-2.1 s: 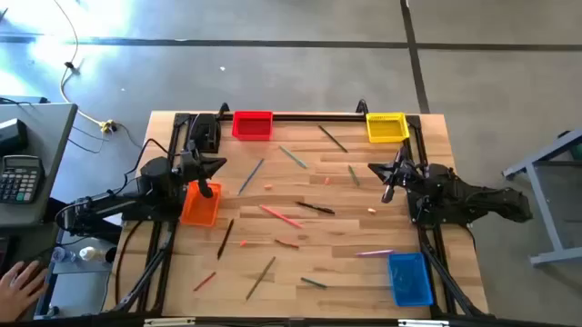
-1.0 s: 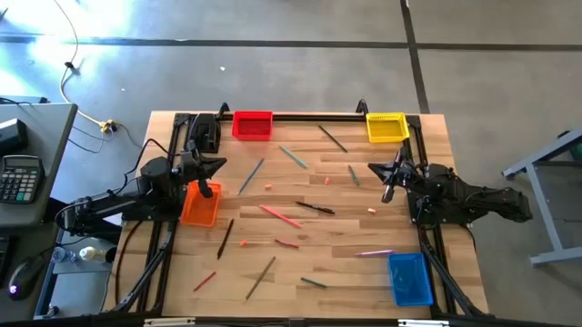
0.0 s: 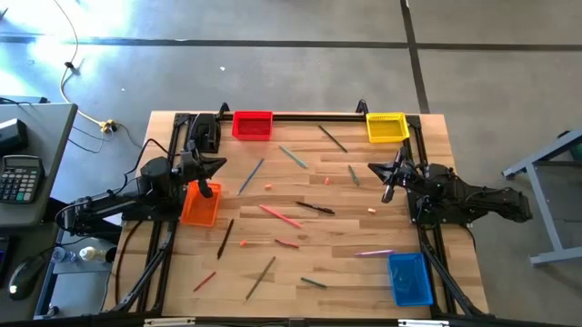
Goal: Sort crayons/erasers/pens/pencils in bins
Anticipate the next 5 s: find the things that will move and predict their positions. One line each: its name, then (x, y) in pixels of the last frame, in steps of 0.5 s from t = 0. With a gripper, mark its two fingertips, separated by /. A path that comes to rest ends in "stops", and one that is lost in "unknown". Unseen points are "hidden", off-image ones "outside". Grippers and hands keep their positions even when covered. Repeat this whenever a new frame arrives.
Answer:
robot's left gripper: (227, 160)/(227, 160) (227, 161)/(227, 161) (227, 166)/(227, 166) (239, 163)/(239, 163) (249, 170)/(249, 170) (263, 162)/(263, 162) (265, 169)/(265, 169) (275, 174)/(275, 174) (271, 182)/(271, 188) (267, 187)/(268, 192) (265, 177)/(265, 178)

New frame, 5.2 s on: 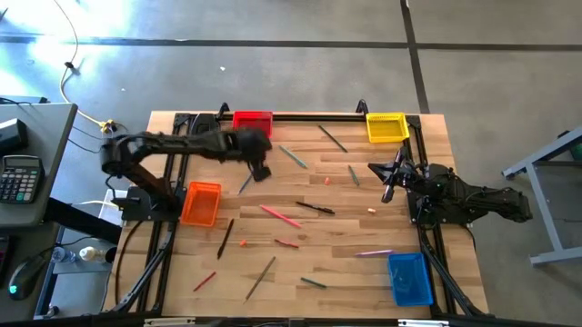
robot's left gripper: (265, 153)/(265, 153) (253, 121)/(253, 122) (251, 124)/(252, 125) (251, 122)/(253, 125) (250, 120)/(253, 125) (259, 118)/(262, 122) (275, 146)/(275, 147) (260, 155)/(260, 155) stops
robot's right gripper: (368, 165)/(368, 165) (368, 165)/(368, 165) (368, 165)/(368, 165) (368, 165)/(368, 165) (368, 165)/(368, 165) (368, 165)/(368, 165) (370, 161)/(370, 161) (374, 149)/(374, 149) (361, 152)/(361, 152) (354, 168)/(354, 168) (353, 175)/(356, 174)

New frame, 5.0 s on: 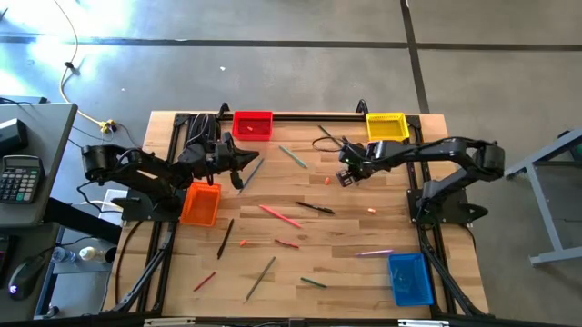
green crayon: (354, 175) (355, 174) (356, 173) (357, 175) (358, 197) hidden hidden hidden hidden hidden hidden
robot's right gripper: (353, 175)/(356, 174) (353, 175)/(357, 174) (355, 175)/(356, 174) (357, 174)/(357, 174) (355, 199)/(356, 199) (379, 257)/(379, 257) (405, 286)/(405, 285) (406, 281)/(407, 281) (405, 276)/(406, 276) (403, 276)/(406, 273) (410, 283)/(412, 282)

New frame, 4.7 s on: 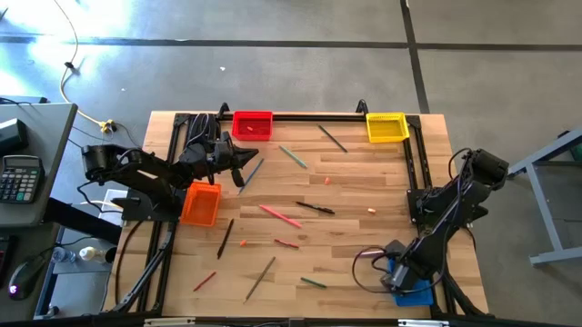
robot's left gripper: (258, 151)/(258, 151) (258, 151)/(258, 151) (260, 156)/(260, 156) (263, 160)/(263, 160) (275, 168)/(275, 168) (281, 170)/(281, 170) (271, 198)/(271, 198) (276, 212)/(276, 216) stops
robot's right gripper: (405, 282)/(410, 278) (395, 266)/(395, 266) (339, 226)/(339, 226) (328, 181)/(328, 181) (332, 170)/(332, 170) (333, 159)/(333, 159) (333, 155)/(333, 155) (324, 158)/(324, 158) stops

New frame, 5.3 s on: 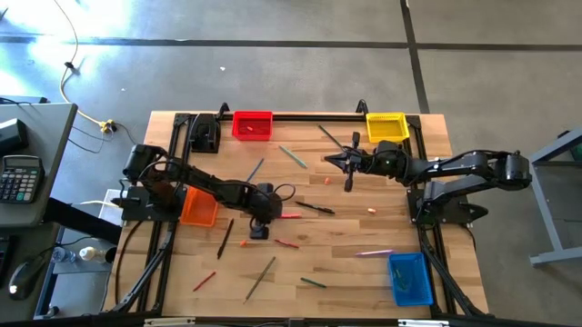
bright pink pen: (279, 216) (273, 206) (267, 197) (260, 183) (254, 169) hidden hidden hidden (262, 175) (260, 177) (253, 182)
robot's left gripper: (271, 218)/(271, 220) (267, 217)/(266, 217) (262, 206)/(263, 206) (243, 203)/(243, 203) (259, 192)/(259, 192) (261, 178)/(263, 182) (255, 174)/(259, 179) (252, 171)/(257, 177) (253, 180)/(254, 182) (251, 184)/(251, 185) (248, 188)/(248, 188)

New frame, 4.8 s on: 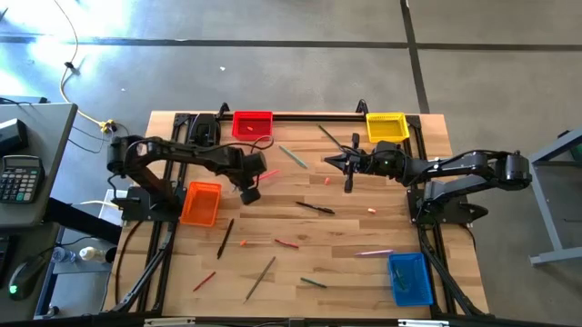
bright pink pen: (258, 179) (246, 186) hidden hidden hidden (202, 205) stops
robot's left gripper: (249, 185)/(250, 185) (241, 195)/(241, 196) (209, 200)/(209, 200) (202, 202)/(202, 202) (216, 208)/(216, 208) (247, 203)/(247, 203) (261, 190)/(261, 190) (262, 158)/(262, 158) (261, 157)/(261, 157) (259, 160)/(259, 160) (250, 164)/(250, 164)
robot's right gripper: (324, 160)/(324, 160) (325, 161)/(325, 161) (325, 162)/(325, 162) (325, 162)/(325, 162) (325, 161)/(325, 161) (325, 160)/(325, 160) (324, 155)/(324, 155) (326, 157)/(326, 157) (311, 151)/(311, 151) (301, 160)/(302, 159) (293, 155)/(297, 148)

